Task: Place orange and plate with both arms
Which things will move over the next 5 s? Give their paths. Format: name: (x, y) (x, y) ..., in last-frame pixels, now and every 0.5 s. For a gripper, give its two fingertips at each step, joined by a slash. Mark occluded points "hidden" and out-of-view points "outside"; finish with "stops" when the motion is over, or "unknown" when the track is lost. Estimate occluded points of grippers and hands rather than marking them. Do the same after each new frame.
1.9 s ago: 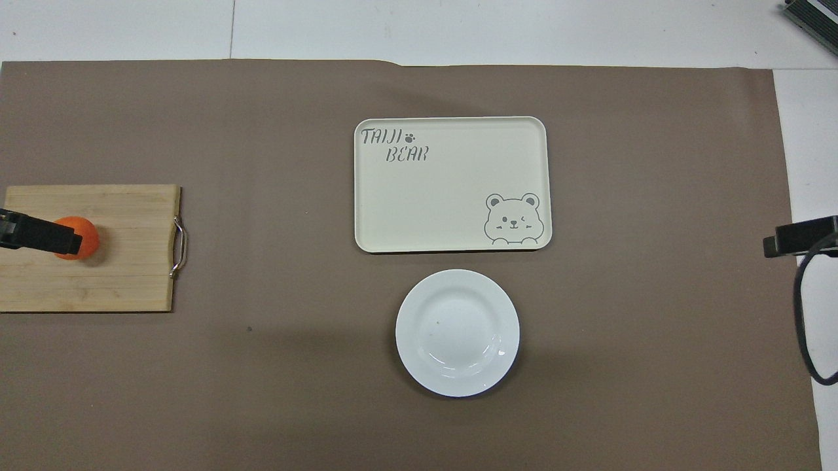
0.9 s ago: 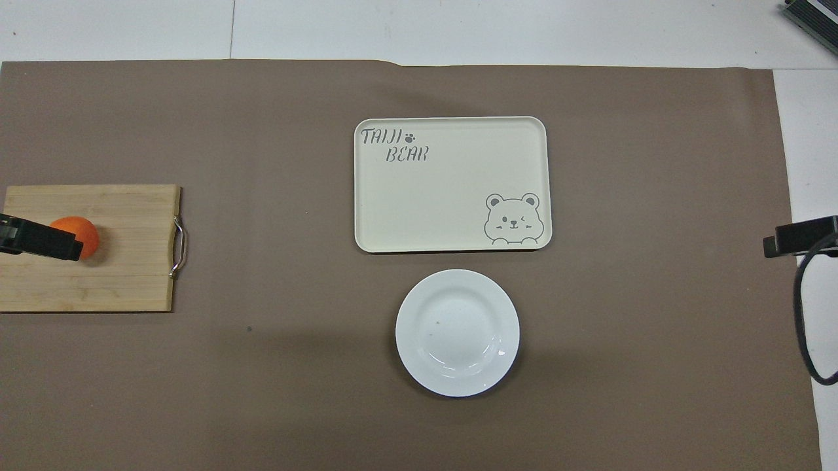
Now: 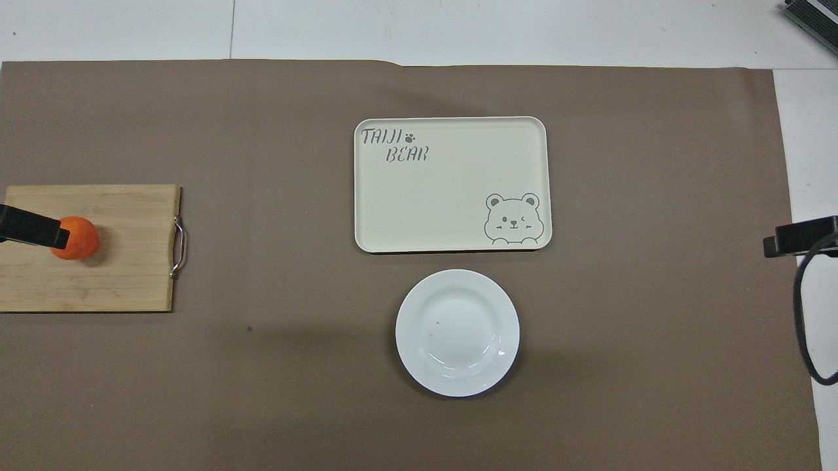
orange: (73, 238) (73, 238) (73, 238) (73, 238) (73, 238) (74, 238) (77, 236) (146, 233) (253, 247) (370, 280) (422, 300)
robot's left gripper: (55, 236)/outside (46, 219)/outside (28, 184)/outside (35, 192)/outside (65, 226)/(15, 215) (89, 234)/(42, 223) (98, 235)/(62, 226) (167, 230)/(130, 218) (303, 245)/(264, 236) (431, 284)/(392, 276) (470, 307)/(433, 298)

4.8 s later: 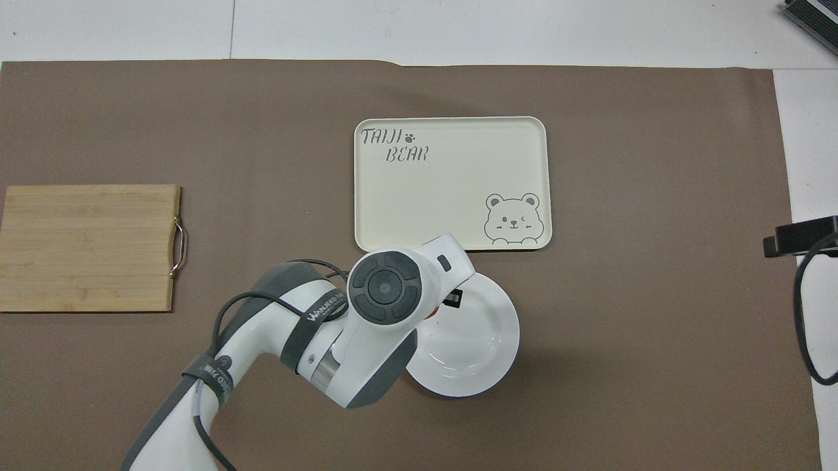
orange: (422, 300) hidden (456, 304) stops
robot's left gripper: (464, 301)/(427, 293) (473, 312)/(426, 300) (440, 287)/(388, 279) (309, 209)/(251, 203) (194, 182)/(125, 170) (81, 192)/(5, 180) (37, 224)/outside (30, 237)/outside (24, 240)/outside (12, 245)/outside (19, 243)/outside
robot's right gripper: outside/(771, 248) outside/(771, 248) outside/(771, 248) outside/(771, 248) outside/(771, 248) outside/(771, 248) outside/(771, 248) outside/(771, 248) outside/(772, 261) (779, 262)/(714, 259) (663, 264)/(616, 258)

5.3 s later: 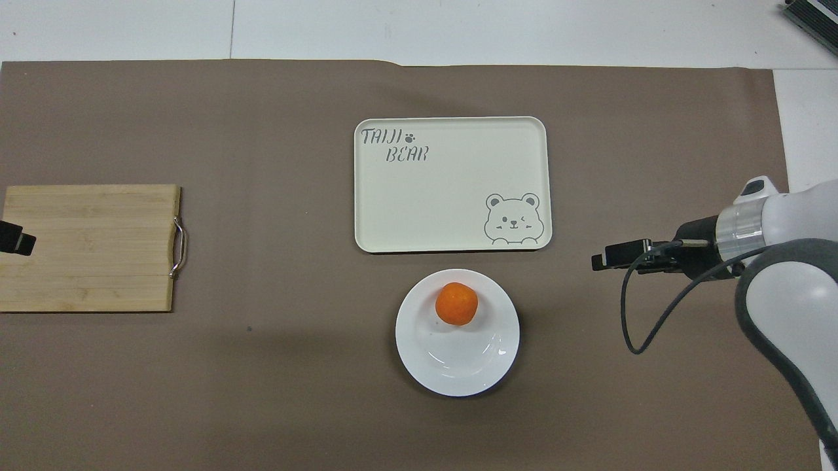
robot's right gripper: (633, 267)/(593, 263) (593, 281)/(562, 279) (560, 295)/(533, 294) (533, 309)/(509, 309) (520, 319)/(497, 317) (519, 327)/(496, 325) (518, 328)/(495, 326) (514, 328)/(493, 327) (507, 329)/(491, 328) (503, 330)/(493, 329) (499, 330)/(496, 329)

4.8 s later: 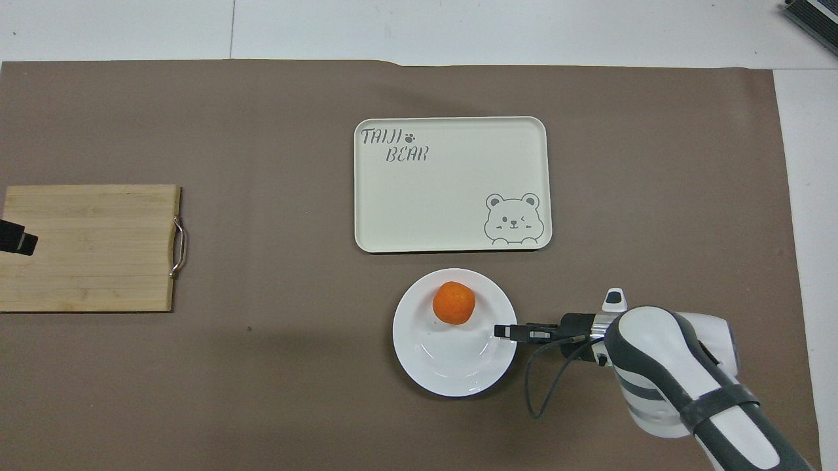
orange: (453, 302) (436, 308) (426, 330) (420, 304) (410, 266) (404, 210) (412, 174) (420, 153) (413, 163) (416, 172) (418, 173)
white round plate: (454, 332) (453, 332) (453, 332) (448, 310) (438, 275) (432, 221) (437, 188) (444, 168) (437, 175) (440, 182) (442, 184)
robot's right gripper: (502, 330)/(494, 329) (498, 329)/(497, 329) (498, 328)/(497, 328) (497, 313)/(496, 313) (489, 279)/(487, 279) (483, 227)/(482, 227) (477, 184)/(476, 184) (489, 176)/(488, 175) (483, 180)/(482, 179) (485, 186)/(484, 186) (503, 195)/(486, 188)

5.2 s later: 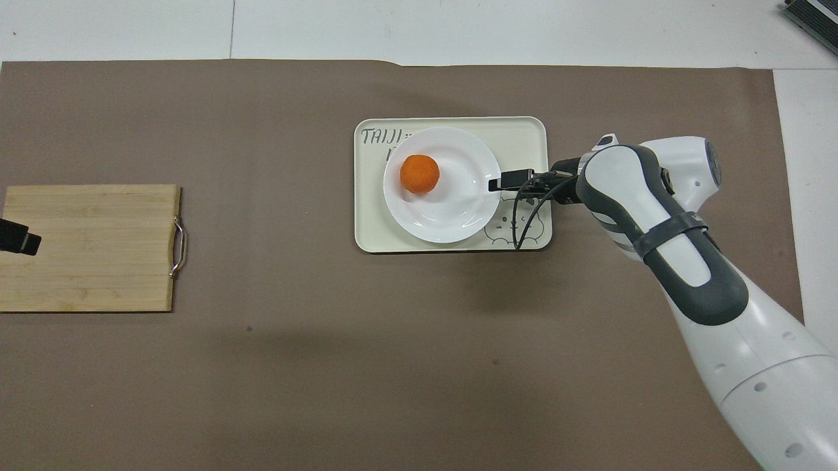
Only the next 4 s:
robot's right gripper: (518, 193)/(492, 186) (544, 184)/(511, 182) (584, 175)/(540, 173) (639, 189)/(588, 185) (710, 223)/(652, 216) (781, 245)/(715, 239) (836, 268)/(761, 262) (820, 271)/(746, 265) (820, 270)/(745, 266)

